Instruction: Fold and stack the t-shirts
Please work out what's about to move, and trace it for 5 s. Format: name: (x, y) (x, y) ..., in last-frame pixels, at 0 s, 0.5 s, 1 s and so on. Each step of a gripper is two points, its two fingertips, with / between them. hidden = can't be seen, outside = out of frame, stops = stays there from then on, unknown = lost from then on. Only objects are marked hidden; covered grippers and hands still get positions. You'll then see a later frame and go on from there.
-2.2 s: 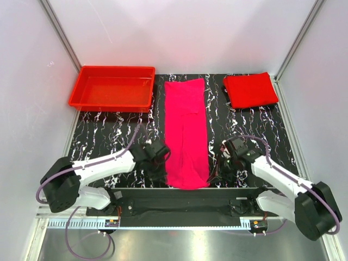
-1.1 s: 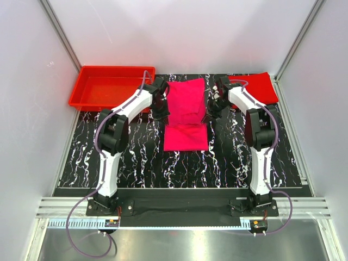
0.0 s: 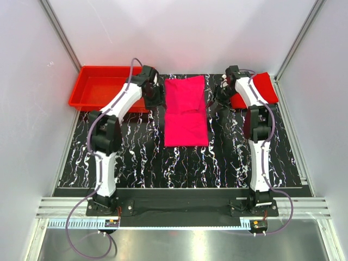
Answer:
pink t-shirt: (186, 112) (186, 113) (186, 125) (188, 141) (189, 140) (188, 136) (188, 135) (188, 135) (187, 135) (186, 136) (185, 138)
robot's left gripper: (157, 110)/(166, 108) (168, 133)/(173, 132) (166, 154)/(171, 154) (158, 166)/(167, 167) (171, 153)/(177, 152) (164, 145)/(175, 145) (160, 168)/(167, 166) (176, 142)/(181, 140) (166, 145)/(175, 144) (166, 173)/(174, 170) (157, 172)/(167, 170)
robot's right gripper: (206, 108)/(213, 112) (197, 133)/(201, 135) (197, 155)/(200, 157) (201, 166)/(207, 168) (202, 148)/(204, 149) (203, 141)/(211, 144) (211, 161)/(213, 162) (200, 142)/(201, 143) (210, 141)/(212, 142) (203, 169)/(205, 170) (208, 164)/(216, 168)

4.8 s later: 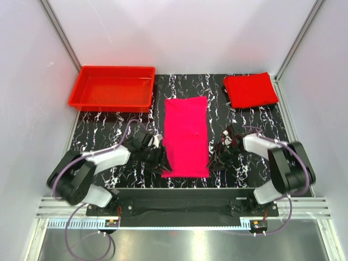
pink t-shirt: (185, 138) (185, 138) (185, 138) (185, 138) (185, 138) (186, 138) (186, 141) (185, 145) (184, 140) (185, 133) (185, 128)
robot's left gripper: (163, 172)/(172, 170) (153, 178)/(164, 175) (149, 182)/(161, 177) (149, 183)/(161, 177) (160, 177)/(171, 170) (164, 178)/(169, 175) (166, 174)/(166, 174) (163, 186)/(163, 186) (164, 165)/(164, 165) (167, 126)/(167, 126) (163, 114)/(170, 112)
robot's right gripper: (207, 167)/(212, 170) (208, 173)/(216, 179) (203, 172)/(210, 178) (205, 171)/(205, 171) (205, 172)/(205, 172) (205, 172)/(205, 172) (207, 173)/(207, 173) (206, 182)/(206, 182) (204, 169)/(204, 169) (203, 130)/(203, 130) (199, 111)/(203, 114)

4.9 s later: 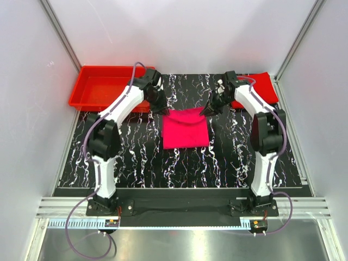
robot's left gripper: (166, 115)/(169, 114) (157, 102)/(167, 99) (172, 114)/(175, 113) (170, 109)/(174, 107) (165, 104)/(172, 103) (201, 121)/(210, 126) (197, 122)/(207, 126) (192, 116)/(204, 118) (177, 120)/(189, 122) (182, 132)/(194, 139) (195, 146)/(200, 158)
robot's right gripper: (200, 115)/(202, 116) (204, 100)/(212, 104) (201, 109)/(201, 109) (199, 108)/(199, 109) (204, 91)/(210, 97) (226, 117)/(235, 125) (225, 130)/(234, 140) (212, 117)/(220, 125) (197, 117)/(205, 124) (203, 116)/(212, 125) (219, 123)/(229, 132)

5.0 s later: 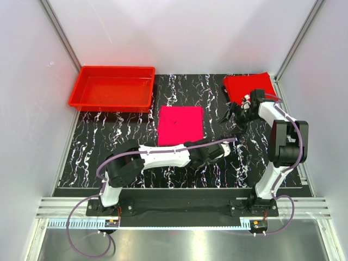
robot's left gripper: (195, 146)/(200, 157) (197, 148)/(198, 154) (196, 146)/(196, 146) (192, 136)/(196, 143) (194, 145)/(198, 154) (197, 143)/(197, 143) (195, 136)/(195, 136) (194, 134)/(194, 134) (191, 129)/(191, 129) (190, 129)/(190, 129) (189, 129)/(192, 133)
robot's right gripper: (219, 124)/(229, 133) (218, 125)/(228, 135) (216, 123)/(225, 134) (212, 114)/(219, 125) (215, 120)/(222, 132) (215, 121)/(223, 134) (211, 118)/(218, 130) (197, 117)/(204, 128) (196, 118)/(202, 127) (192, 114)/(198, 123) (194, 117)/(194, 117)

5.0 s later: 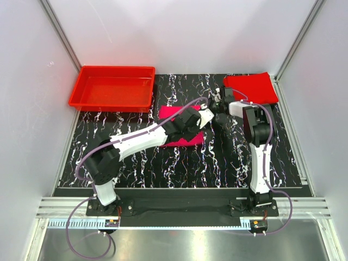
pink t-shirt: (182, 126) (200, 121) (224, 108) (233, 96) (234, 88) (235, 85) (237, 81) (239, 80) (241, 83) (244, 87) (247, 88)
robot's left gripper: (188, 128)/(193, 133) (167, 126)/(176, 132) (157, 141)/(167, 146) (158, 139)/(168, 144) stops
robot's right gripper: (194, 116)/(194, 116) (211, 106)/(211, 106) (234, 84)/(234, 84) (236, 73)/(237, 73) (237, 70)/(237, 70) (238, 65)/(238, 65) (241, 60)/(241, 60) (244, 60)/(245, 60) (244, 65)/(244, 65) (250, 68)/(250, 68) (255, 71)/(255, 71)

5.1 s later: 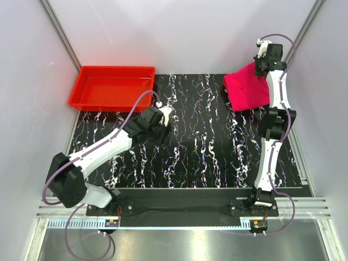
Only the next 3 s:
robot's left gripper: (159, 139)/(168, 143) (161, 141)/(170, 144) (158, 138)/(167, 142) (153, 140)/(163, 144) (148, 152)/(159, 154) (154, 161)/(156, 158) unknown
robot's right gripper: (257, 71)/(257, 71) (259, 78)/(262, 78) (267, 68)/(285, 67) (248, 67)/(266, 74) (217, 144)/(226, 154) (217, 152)/(221, 159) unknown

